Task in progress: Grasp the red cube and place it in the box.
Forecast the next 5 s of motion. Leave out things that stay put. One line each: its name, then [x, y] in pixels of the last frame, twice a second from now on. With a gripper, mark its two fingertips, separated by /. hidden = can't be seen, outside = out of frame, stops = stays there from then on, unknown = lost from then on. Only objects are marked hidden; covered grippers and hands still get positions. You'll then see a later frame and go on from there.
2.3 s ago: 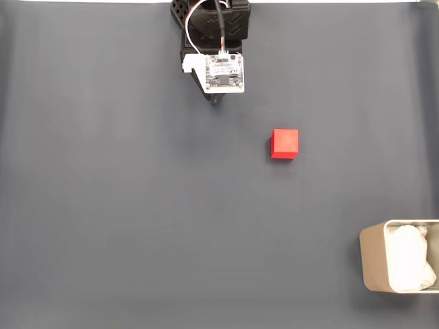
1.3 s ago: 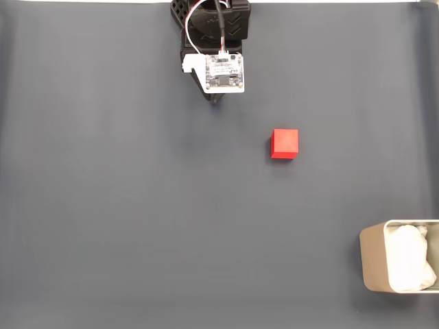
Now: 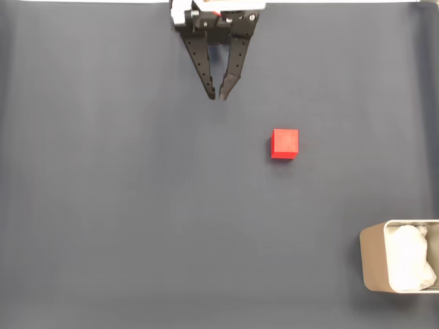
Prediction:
gripper: [248, 106]/[248, 106] [248, 115]/[248, 115] [254, 132]/[254, 132] [288, 124]/[295, 120] [301, 121]/[327, 105] [297, 116]/[331, 94] [297, 119]/[337, 92] [296, 126]/[338, 98] [290, 128]/[333, 101] [290, 133]/[335, 106] [290, 136]/[334, 109]

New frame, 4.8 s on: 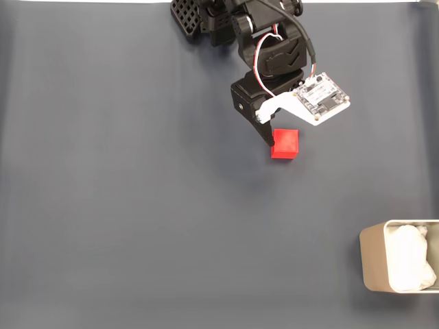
red cube: [285, 143] [285, 143] [286, 144] [287, 144] [289, 144] [292, 143] [294, 143] [295, 145] [314, 151] [347, 172] [379, 194]
gripper: [290, 135]/[335, 108] [287, 135]/[331, 109] [285, 135]/[328, 109] [290, 138]/[333, 112] [296, 140]/[340, 114] [298, 140]/[339, 114] [298, 141]/[317, 127] [299, 142]/[314, 131] [317, 147]/[333, 136] [352, 165]/[371, 152] [385, 195]/[406, 182]

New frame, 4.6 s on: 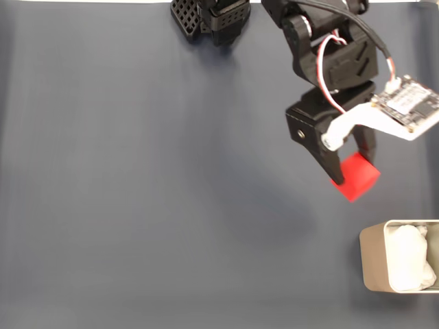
red cube: [355, 177] [385, 199] [415, 221] [428, 235] [430, 245] [432, 250] [429, 251] [416, 251] [403, 250] stops
gripper: [360, 171]/[380, 159] [392, 200]/[412, 187] [425, 218]/outside [436, 231]/outside [438, 239]/outside outside outside outside outside outside [423, 250]/[424, 250]

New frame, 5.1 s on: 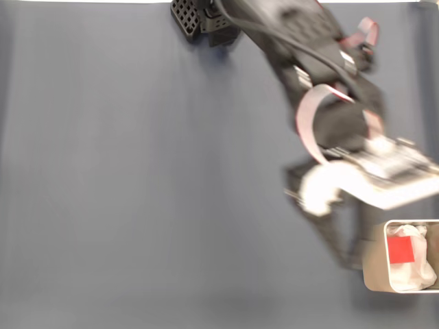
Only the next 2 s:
gripper: [395, 247]/[395, 247] [275, 160]/[275, 160] [245, 123]/[245, 123] [232, 92]/[232, 92] [232, 90]/[232, 90]

